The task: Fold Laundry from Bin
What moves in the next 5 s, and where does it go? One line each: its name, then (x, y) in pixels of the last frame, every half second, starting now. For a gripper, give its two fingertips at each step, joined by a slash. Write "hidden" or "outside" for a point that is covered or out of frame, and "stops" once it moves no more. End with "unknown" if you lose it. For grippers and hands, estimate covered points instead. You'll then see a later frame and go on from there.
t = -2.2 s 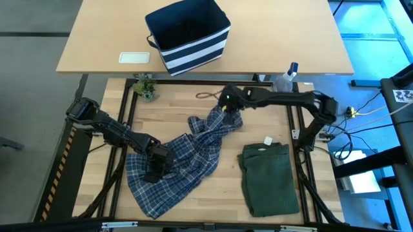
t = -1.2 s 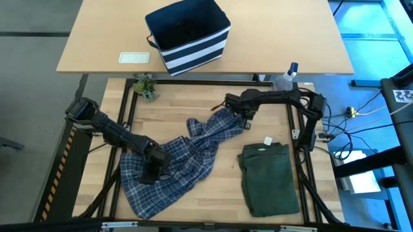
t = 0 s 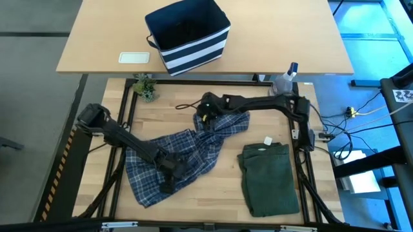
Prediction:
blue plaid pants: (181, 157) (180, 157) (181, 157) (185, 153) (185, 148) (184, 144) (185, 142) (186, 140) (187, 138) (187, 137) (188, 134)
robot's left gripper: (178, 180)/(178, 180) (173, 186)/(173, 186) (173, 186)/(173, 186) (174, 182)/(174, 182) (170, 173)/(170, 173) (172, 164)/(172, 164) stops
robot's right gripper: (199, 122)/(199, 115) (203, 124)/(203, 120) (217, 110)/(217, 110) (244, 117)/(244, 116) (247, 103)/(248, 99) (238, 121)/(238, 115) (236, 139)/(236, 134) (233, 141)/(234, 134) (245, 133)/(248, 126) (248, 109)/(248, 108) (241, 93)/(241, 93)

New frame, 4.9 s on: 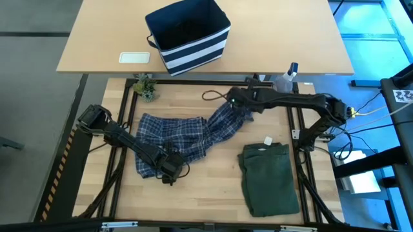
robot's left gripper: (174, 163)/(174, 163) (170, 160)/(170, 160) (170, 160)/(170, 160) (170, 155)/(170, 155) (174, 147)/(174, 147) (162, 137)/(163, 140) (166, 139)/(168, 145) (172, 129)/(174, 134) (157, 119)/(161, 124) (148, 125)/(152, 130) (147, 121)/(152, 124)
robot's right gripper: (240, 92)/(241, 92) (247, 88)/(247, 88) (248, 90)/(249, 89) (242, 113)/(243, 106) (233, 126)/(233, 119) (217, 126)/(217, 120) (222, 125)/(222, 118) (229, 114)/(230, 108) (211, 127)/(212, 120) (206, 140)/(207, 133) (198, 143)/(198, 136)

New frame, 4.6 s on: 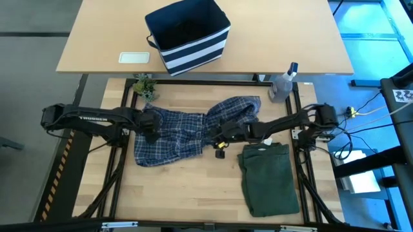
blue plaid pants: (191, 130) (191, 130) (192, 131) (197, 134) (202, 137) (198, 137) (198, 137) (200, 138) (201, 139) stops
robot's left gripper: (147, 126)/(151, 131) (149, 120)/(154, 123) (150, 130)/(155, 134) (159, 150)/(163, 154) (172, 164)/(173, 169) (165, 143)/(167, 149) (151, 146)/(153, 150) (173, 173)/(173, 178) (173, 158)/(172, 164) (178, 187)/(175, 194) (179, 180)/(173, 191)
robot's right gripper: (204, 142)/(204, 135) (196, 144)/(196, 137) (198, 150)/(198, 145) (210, 132)/(210, 131) (219, 120)/(219, 120) (209, 138)/(209, 138) (204, 157)/(204, 156) (219, 148)/(219, 147) (221, 152)/(221, 151) (216, 192)/(215, 186) (219, 193)/(216, 181)

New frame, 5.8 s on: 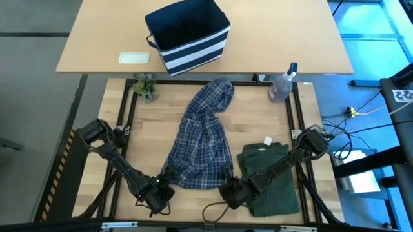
blue plaid pants: (202, 140) (201, 148) (196, 168) (192, 157) (187, 142) (188, 139) (193, 121) (188, 112) (187, 113) stops
robot's left gripper: (179, 173)/(172, 181) (175, 192)/(174, 192) (168, 214)/(168, 215) (163, 186)/(163, 186) (166, 154)/(166, 154) (167, 147)/(167, 147) (176, 112)/(176, 112) (167, 105)/(167, 105) (165, 112)/(166, 114) (162, 103)/(165, 107) (174, 120)/(176, 125)
robot's right gripper: (222, 183)/(219, 174) (220, 191)/(220, 191) (226, 206)/(226, 206) (224, 179)/(224, 179) (218, 148)/(218, 148) (209, 143)/(209, 143) (217, 112)/(217, 112) (209, 101)/(209, 101) (205, 104)/(205, 102) (207, 97)/(210, 92) (201, 121)/(201, 118)

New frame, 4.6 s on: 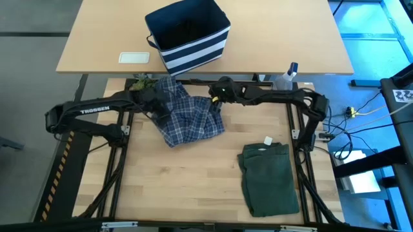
blue plaid pants: (186, 113) (185, 114) (186, 119) (187, 126) (189, 133) stops
robot's left gripper: (164, 103)/(166, 108) (176, 124)/(178, 129) (174, 146)/(175, 150) (170, 161)/(170, 166) (166, 154)/(167, 159) (177, 149)/(178, 155) (178, 161)/(177, 166) (184, 170)/(182, 175) (183, 162)/(181, 169) (184, 160)/(179, 173) (183, 156)/(182, 170)
robot's right gripper: (207, 99)/(210, 93) (202, 124)/(202, 122) (208, 139)/(208, 139) (213, 157)/(213, 156) (215, 157)/(215, 157) (213, 155)/(213, 154) (215, 154)/(215, 154) (216, 166)/(215, 163) (216, 163)/(213, 152) stops

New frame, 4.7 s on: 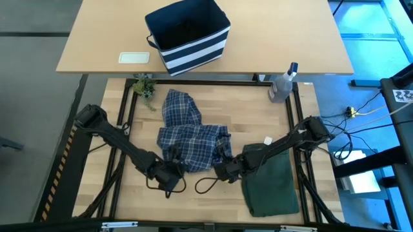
blue plaid pants: (190, 136) (190, 134) (190, 142) (184, 168) (176, 162) (172, 156) stops
robot's left gripper: (183, 160)/(180, 174) (183, 155)/(183, 167) (183, 173)/(182, 173) (177, 193)/(177, 193) (165, 170)/(165, 170) (159, 157)/(159, 157) (155, 153)/(155, 155) (153, 144)/(154, 150) (167, 146)/(167, 153) (168, 151)/(169, 157) (168, 151)/(168, 158)
robot's right gripper: (219, 166)/(215, 155) (218, 161)/(216, 152) (217, 168)/(217, 167) (214, 187)/(214, 187) (200, 157)/(200, 157) (190, 139)/(190, 139) (189, 132)/(189, 131) (191, 131)/(191, 130) (189, 133)/(189, 128) (186, 153)/(186, 148) (182, 154)/(182, 149)

